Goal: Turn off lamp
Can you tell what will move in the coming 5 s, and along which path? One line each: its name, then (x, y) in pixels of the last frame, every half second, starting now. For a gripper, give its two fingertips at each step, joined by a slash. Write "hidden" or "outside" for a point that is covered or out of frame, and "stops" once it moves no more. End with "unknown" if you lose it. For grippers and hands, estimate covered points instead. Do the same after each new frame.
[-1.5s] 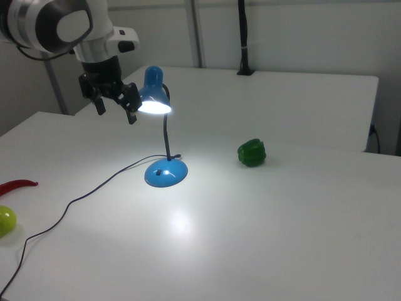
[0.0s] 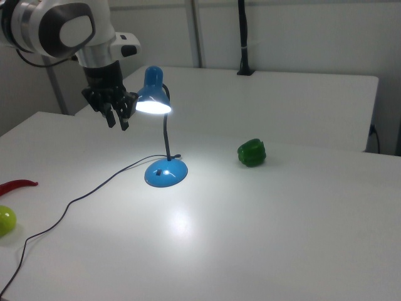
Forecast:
gripper: (126, 128)/(114, 126) (120, 134)/(119, 134) (120, 147)/(120, 147) (126, 154)/(125, 154) (136, 160)/(136, 160) (150, 163)/(149, 163) (154, 168)/(153, 168) (156, 172)/(156, 172) (158, 172)/(158, 172) stops

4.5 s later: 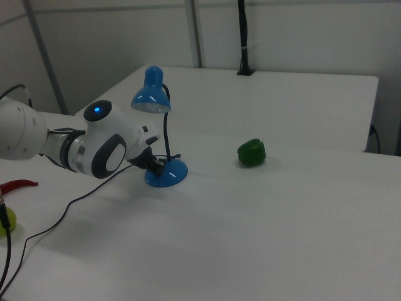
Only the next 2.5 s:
gripper: (159, 173)/(159, 173) (159, 174)/(159, 174) (152, 178)/(151, 178) (135, 177)/(133, 176) (133, 163)/(111, 156) (125, 139)/(97, 131)

